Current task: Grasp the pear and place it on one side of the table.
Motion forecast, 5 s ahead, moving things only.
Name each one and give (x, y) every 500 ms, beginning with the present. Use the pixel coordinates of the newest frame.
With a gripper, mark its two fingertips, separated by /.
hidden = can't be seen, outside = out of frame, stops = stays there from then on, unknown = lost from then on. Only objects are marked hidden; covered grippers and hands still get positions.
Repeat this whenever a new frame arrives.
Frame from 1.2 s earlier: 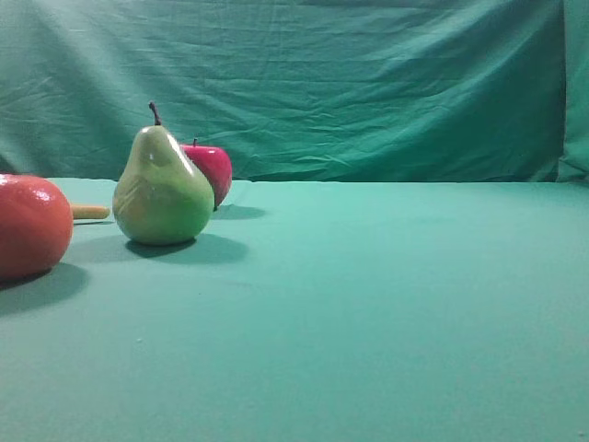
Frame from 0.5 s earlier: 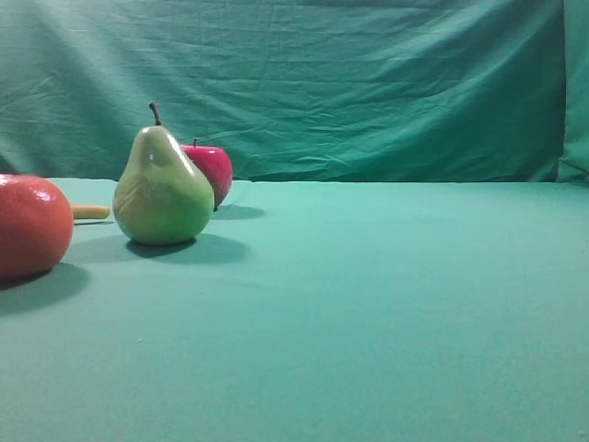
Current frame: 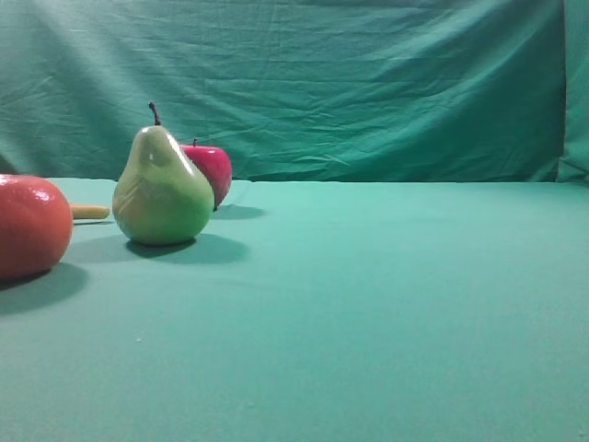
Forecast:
green pear: (163, 190) (163, 190) (163, 190) (163, 190) (163, 190) (163, 190) (228, 145) (391, 35) (563, 156) (583, 194) (584, 194)
black robot gripper: outside outside outside outside outside outside (190, 152)/(271, 131) (360, 32)/(437, 23) (530, 165)/(587, 150) (544, 204)/(587, 187) outside

